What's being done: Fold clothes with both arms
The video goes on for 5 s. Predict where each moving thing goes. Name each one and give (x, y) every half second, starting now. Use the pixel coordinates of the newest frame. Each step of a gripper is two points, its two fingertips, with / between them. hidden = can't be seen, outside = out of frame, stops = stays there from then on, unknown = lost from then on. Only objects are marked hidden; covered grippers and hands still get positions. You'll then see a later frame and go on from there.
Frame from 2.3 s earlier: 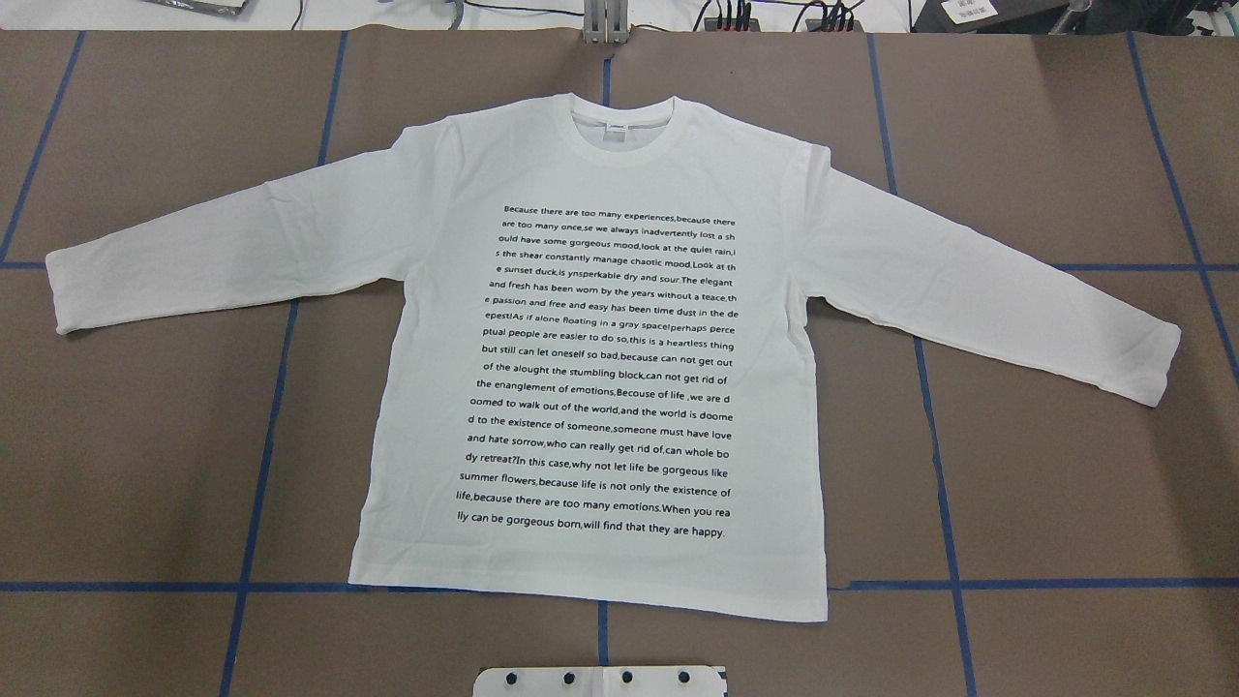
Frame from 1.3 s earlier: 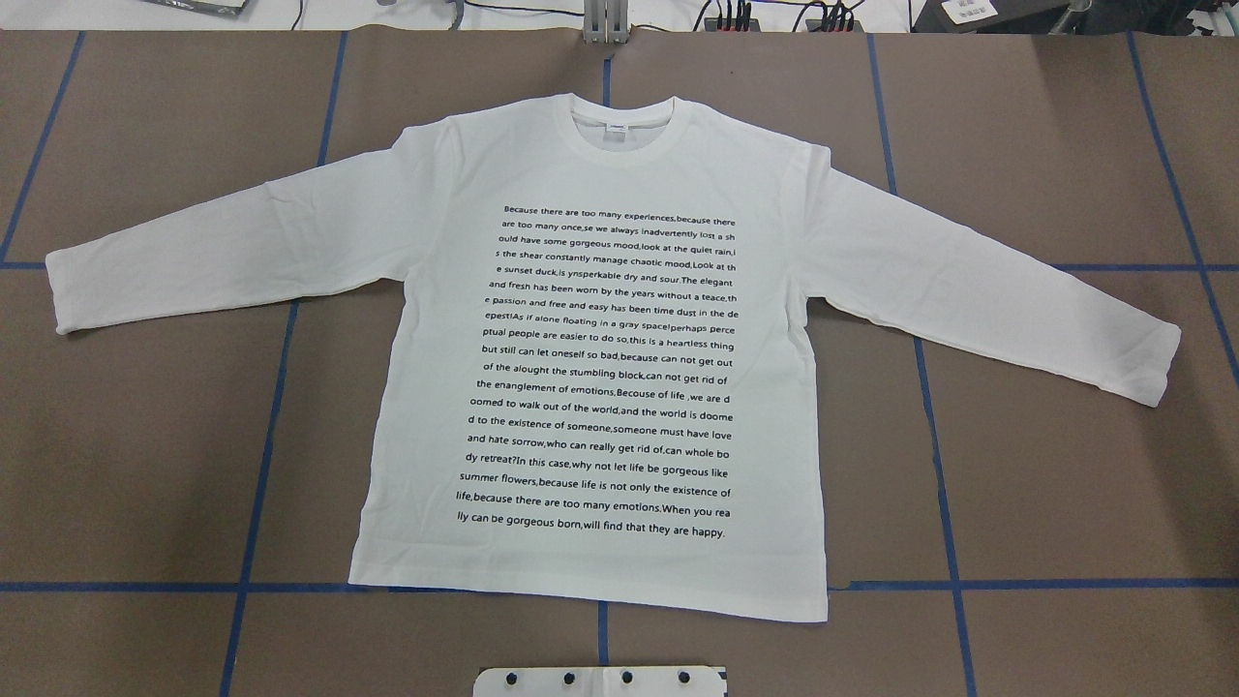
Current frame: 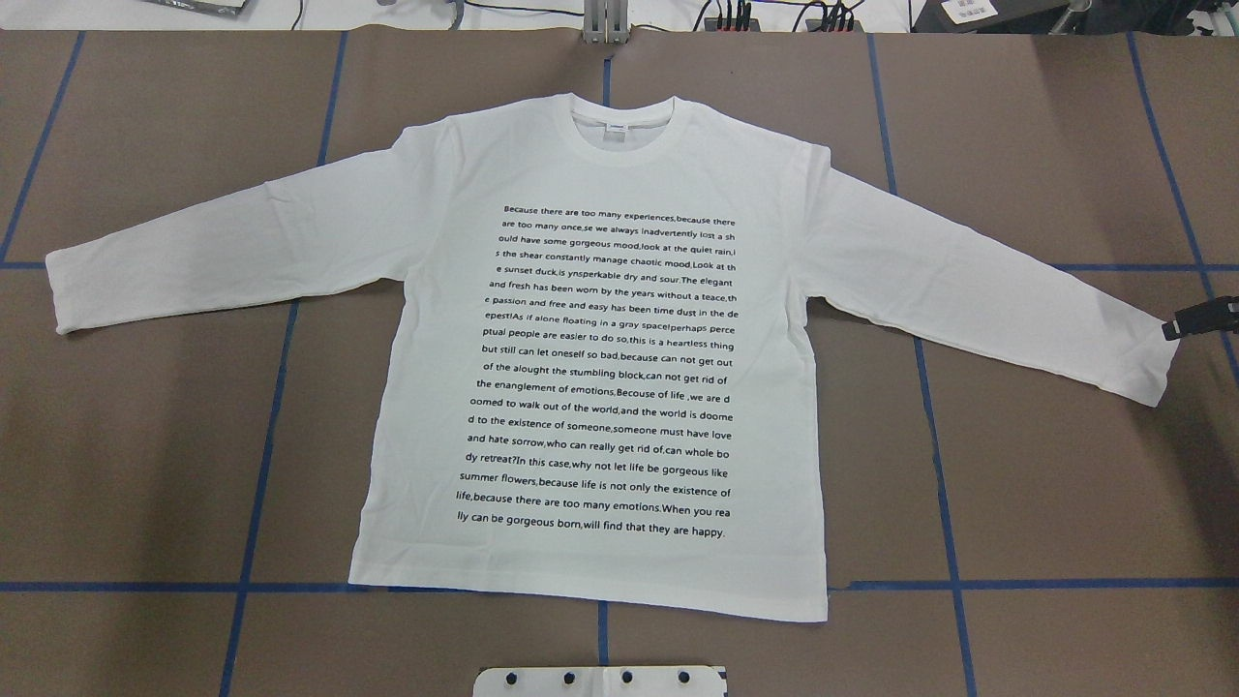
white long-sleeve shirt with text: (600, 345) (600, 345) (600, 345) (600, 345) (600, 345) (599, 343) (589, 342) (575, 342) (559, 345) stops
robot's right gripper: (1169, 333)/(1232, 326) (1145, 336)/(1206, 329) (1139, 350)/(1199, 344) (1142, 355)/(1185, 350) (1136, 337)/(1143, 336) (1114, 302)/(1115, 302) (1016, 230)/(1017, 230) (815, 140)/(816, 141) (585, 106)/(587, 107) (513, 212)/(515, 212) (472, 237)/(473, 237)

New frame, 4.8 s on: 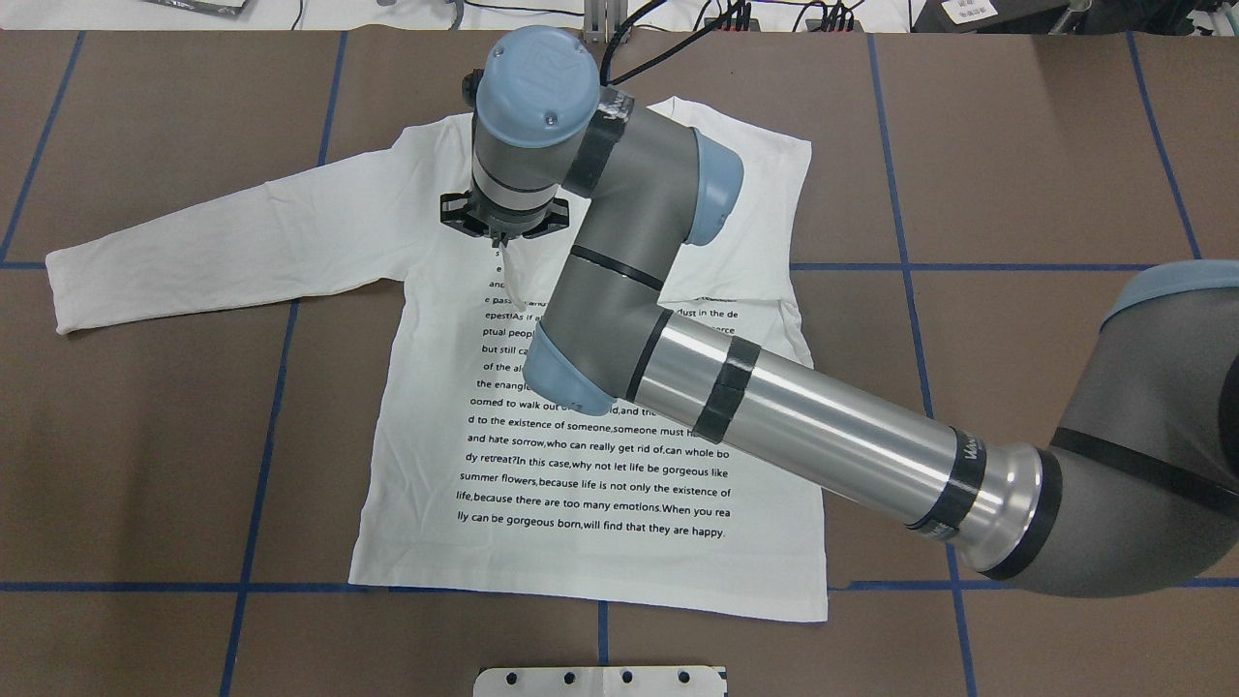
robot's left gripper: outside outside outside outside outside outside/(16, 226) outside/(59, 239) (1, 252)/(71, 258) (3, 270)/(70, 276) (17, 278)/(76, 283) (25, 285)/(78, 289)
robot's right gripper: (497, 239)/(498, 239) (434, 226)/(438, 226) (375, 210)/(433, 210) (430, 179)/(510, 181) (584, 137)/(663, 134) (793, 123)/(874, 108) (898, 147)/(974, 132) (911, 153)/(987, 138) stops

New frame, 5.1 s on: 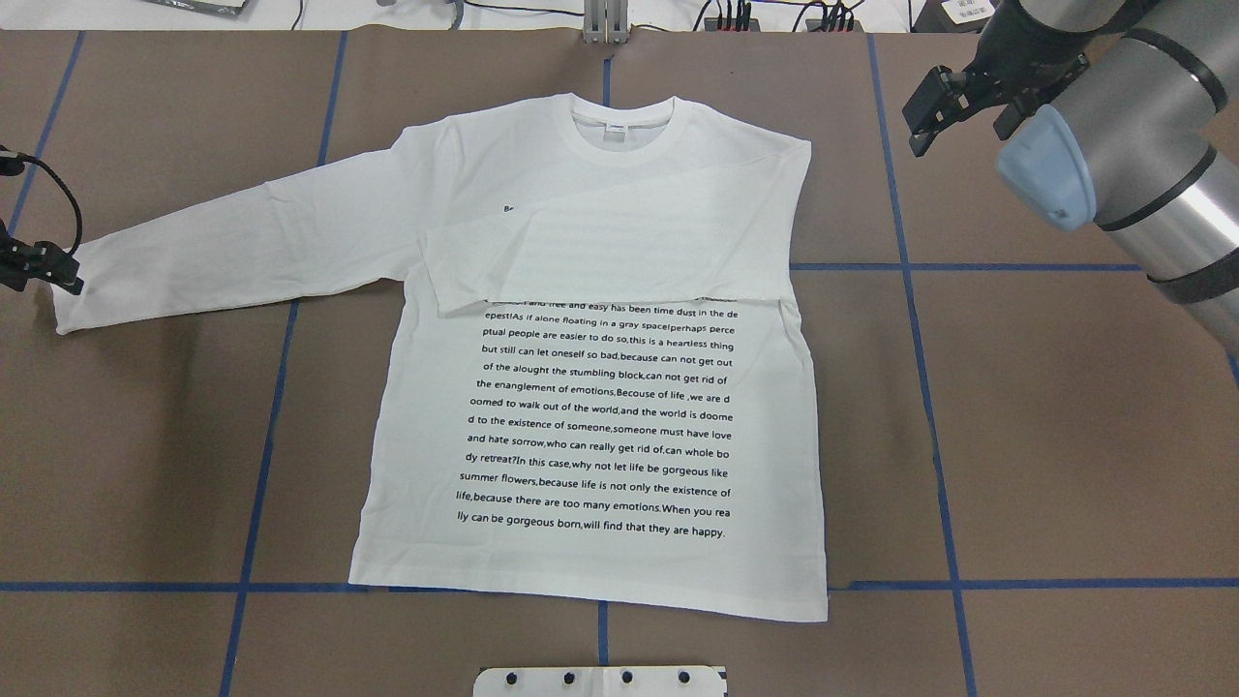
white long-sleeve shirt with text: (556, 347) (556, 347) (556, 347) (556, 347) (556, 347) (556, 347) (557, 347) (560, 347) (573, 347) (590, 352) (598, 360)
robot's left gripper: (25, 285)/(78, 289) (26, 288)/(78, 292) (30, 289)/(76, 293) (41, 292)/(75, 294) (44, 293)/(76, 296) (63, 296)/(65, 296) (89, 279)/(91, 279) (132, 225)/(134, 225) (254, 127)/(256, 127) (503, 25)/(505, 25) (634, 67)/(637, 66)
robot's right gripper: (917, 151)/(995, 135) (922, 148)/(1000, 132) (927, 146)/(1006, 131) (932, 142)/(1011, 127) (938, 135)/(1017, 120) (942, 132)/(1021, 117) (949, 137)/(1029, 122) (986, 176)/(1066, 163) (1049, 241)/(1127, 227) (1088, 272)/(1164, 259) (1089, 273)/(1166, 260)

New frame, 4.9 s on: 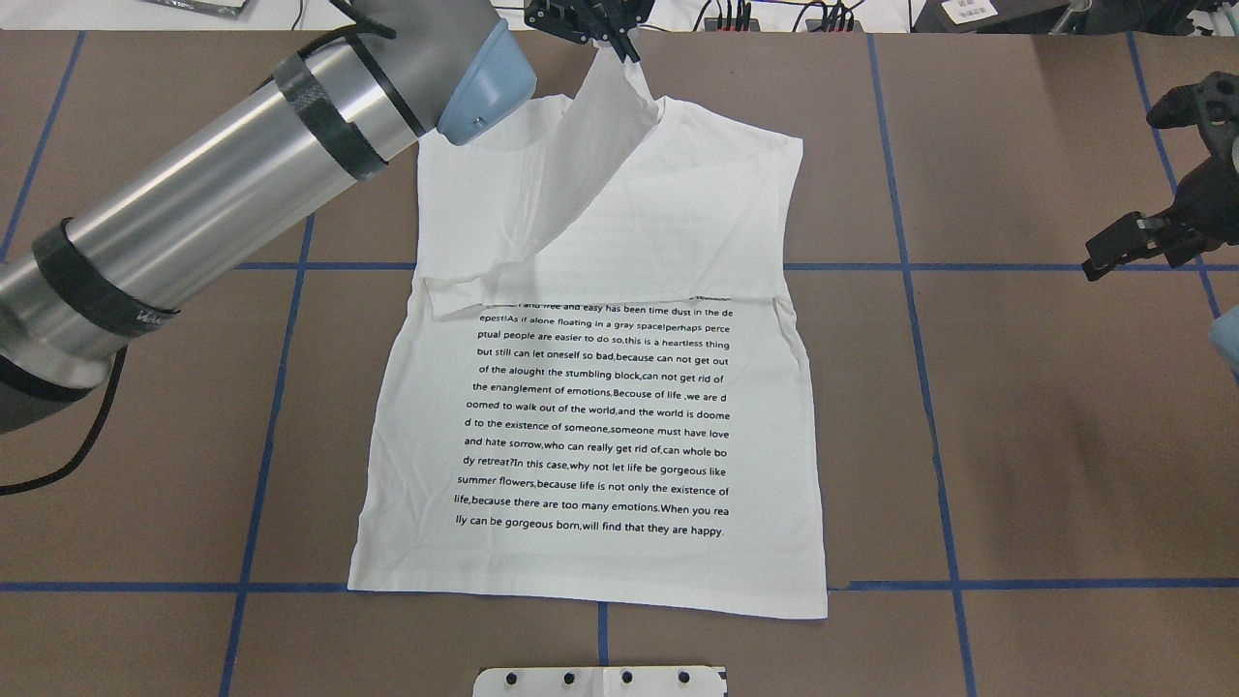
robot's left gripper: (629, 58)/(632, 57) (659, 140)/(662, 140) (716, 203)/(719, 203) (728, 196)/(731, 196) (731, 214)/(735, 213) (739, 233)/(783, 221) (678, 226)/(752, 204) (577, 222)/(645, 205) (426, 266)/(497, 258) (302, 312)/(378, 310) (267, 335)/(345, 335)
robot's right gripper: (1090, 273)/(1167, 260) (1079, 265)/(1155, 253) (1077, 263)/(1151, 250) (1070, 258)/(1144, 246) (1057, 248)/(1131, 236) (1043, 233)/(1116, 221) (1029, 231)/(1102, 224) (974, 261)/(1051, 258) (908, 343)/(988, 342) (865, 458)/(945, 457) (819, 556)/(899, 556)

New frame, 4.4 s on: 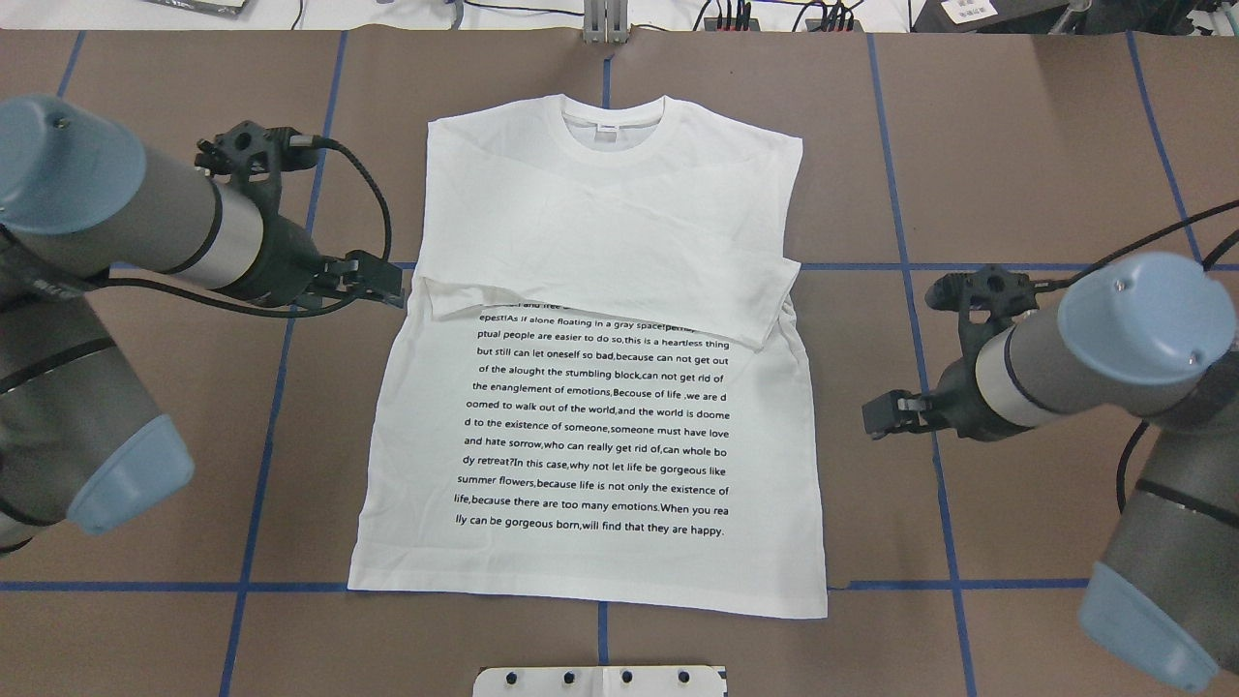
robot's left gripper: (330, 299)/(405, 297) (269, 332)/(347, 331) (267, 339)/(345, 339) stops
robot's right gripper: (876, 426)/(955, 424) (830, 537)/(910, 538) (780, 578)/(858, 576) (772, 593)/(844, 590) (775, 588)/(837, 586) (778, 585)/(832, 583) (783, 583)/(832, 581) (791, 584)/(839, 583) (793, 586)/(836, 585) (797, 590)/(824, 590) (798, 590)/(801, 590)

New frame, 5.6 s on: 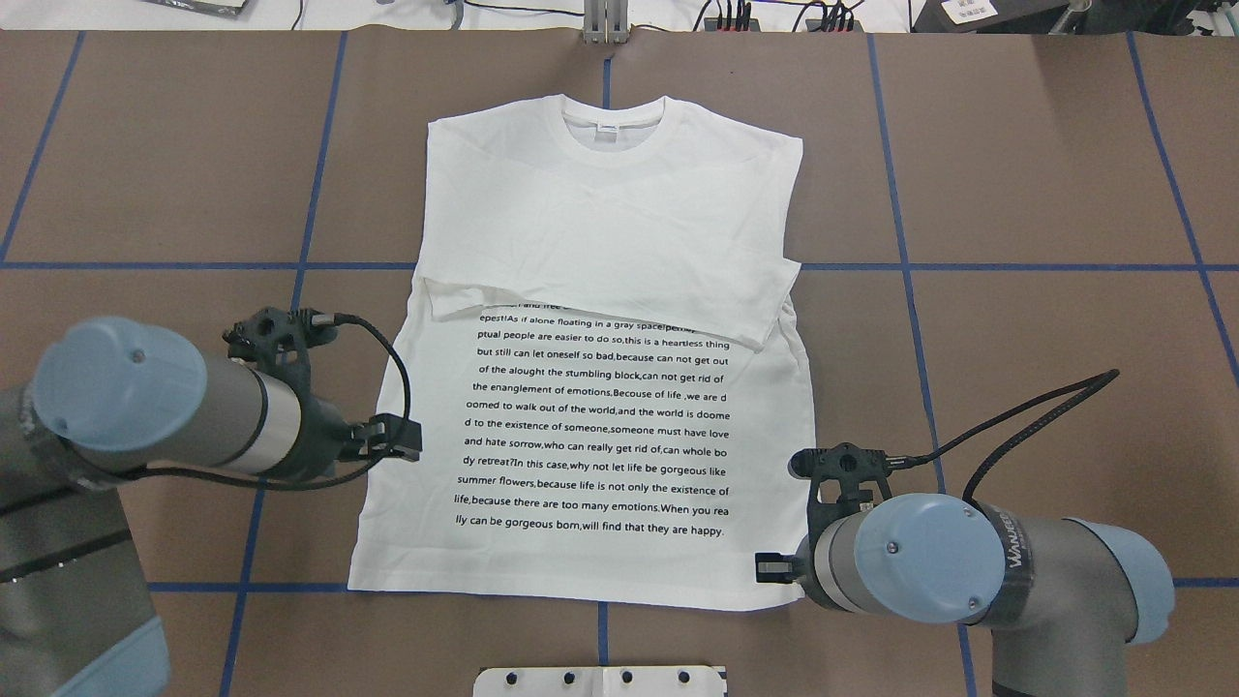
white long-sleeve shirt with text: (598, 360) (598, 359) (598, 357) (598, 356) (598, 353) (598, 352) (598, 350) (598, 350) (598, 365) (602, 392) (608, 414)
robot's left gripper: (338, 465)/(415, 453) (357, 553)/(430, 537) (330, 555)/(403, 540) (329, 557)/(394, 544) (341, 560)/(390, 549) (346, 568)/(392, 559) (360, 571)/(388, 565) (381, 570)/(383, 570) (380, 587)/(383, 587) (375, 611)/(377, 611) (374, 627)/(376, 627)
robot's right gripper: (795, 570)/(798, 570) (793, 546)/(796, 546) (794, 535)/(797, 536) (796, 532)/(799, 532) (804, 521)/(807, 522) (810, 514)/(813, 515) (813, 509)/(816, 509) (816, 504)/(819, 504) (836, 517)/(839, 518) (868, 567)/(871, 568) (888, 597)/(891, 597)

